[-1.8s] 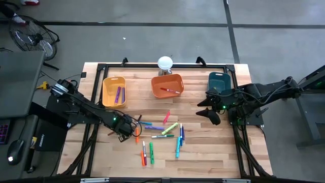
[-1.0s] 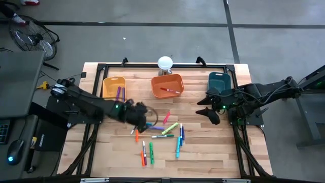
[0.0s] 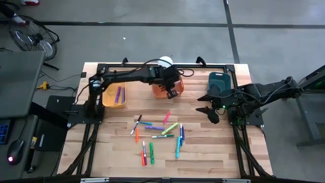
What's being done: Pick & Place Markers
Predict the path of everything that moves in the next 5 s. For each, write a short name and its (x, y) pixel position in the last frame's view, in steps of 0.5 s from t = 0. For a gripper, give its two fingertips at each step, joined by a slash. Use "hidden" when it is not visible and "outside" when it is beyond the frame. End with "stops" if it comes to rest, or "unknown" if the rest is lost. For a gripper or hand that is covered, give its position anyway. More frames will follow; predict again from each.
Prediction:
robot's left gripper: (173, 84)/(173, 85) (170, 83)/(171, 84) (167, 88)/(167, 89) (168, 87)/(168, 89) (164, 87)/(165, 90) (160, 89)/(161, 92) (158, 102)/(160, 105) (156, 106)/(159, 109) (143, 114)/(146, 115) (133, 119)/(136, 121) (135, 122)/(138, 124)
robot's right gripper: (196, 109)/(197, 101) (195, 104)/(198, 96) (195, 102)/(198, 95) (195, 103)/(198, 96) (196, 105)/(198, 98) (196, 107)/(198, 100) (198, 110)/(199, 102) (207, 107)/(208, 99) (209, 105)/(211, 97) stops

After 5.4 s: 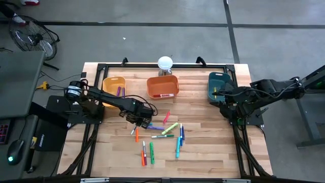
black and white marker: (136, 125) (136, 125) (136, 125) (136, 126) (136, 126) (136, 124) (140, 116) (149, 103) (156, 92) (158, 90) (160, 87)
robot's left gripper: (135, 123)/(138, 124) (135, 123)/(138, 125) (135, 124)/(138, 126) (135, 127)/(135, 128) (134, 127)/(135, 128) (136, 124)/(136, 125) (144, 115)/(145, 116) (154, 96)/(155, 97) (157, 90)/(158, 91) (156, 85)/(156, 86) (163, 83)/(164, 84)
robot's right gripper: (210, 104)/(212, 95) (216, 102)/(218, 94) (216, 105)/(218, 98) (216, 105)/(218, 98) (216, 105)/(218, 98) (222, 96)/(224, 89) (211, 102)/(212, 96) (208, 113)/(208, 106) stops

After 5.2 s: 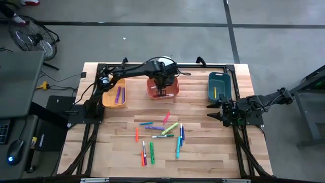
robot's left gripper: (163, 86)/(163, 86) (163, 86)/(163, 87) (162, 85)/(162, 88) (162, 85)/(162, 88) (159, 97)/(159, 100) (157, 113)/(157, 116) (156, 124)/(156, 127) (154, 125)/(153, 129) (156, 122)/(155, 130) stops

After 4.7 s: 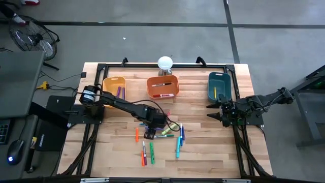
lavender marker: (154, 128) (154, 128) (154, 128) (154, 128) (154, 128) (152, 123) (150, 119) (145, 113) (134, 104) (122, 96) (118, 93)
robot's left gripper: (157, 124)/(155, 131) (158, 123)/(156, 131) (157, 127)/(156, 133) (158, 129)/(157, 133) (156, 132)/(156, 133) (156, 129)/(156, 131) (156, 123)/(155, 125) (146, 106)/(147, 108) (130, 95)/(131, 96) (121, 89)/(122, 89) (116, 87)/(118, 87)

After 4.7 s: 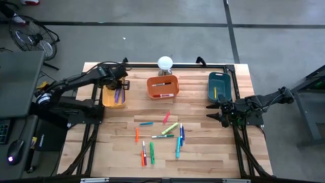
robot's left gripper: (118, 86)/(120, 86) (116, 88)/(118, 88) (118, 90)/(120, 90) (118, 91)/(123, 91) (120, 87)/(125, 87) (125, 93)/(129, 95) (131, 110)/(135, 111) (141, 128)/(146, 129) (148, 142)/(154, 143) (149, 151)/(155, 152) (149, 152)/(155, 153)

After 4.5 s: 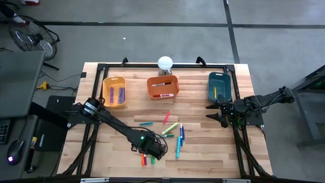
green marker: (152, 153) (152, 153) (153, 153) (153, 153) (154, 154) (155, 152) (157, 143) (149, 126) (135, 111) (122, 98) (118, 94)
robot's left gripper: (149, 151)/(155, 152) (149, 152)/(155, 153) (151, 152)/(156, 153) (150, 155)/(154, 156) (152, 157)/(153, 157) (153, 153)/(154, 154) (158, 144)/(159, 145) (148, 124)/(150, 125) (135, 106)/(136, 106) (121, 97)/(122, 98) (119, 93)/(121, 94)

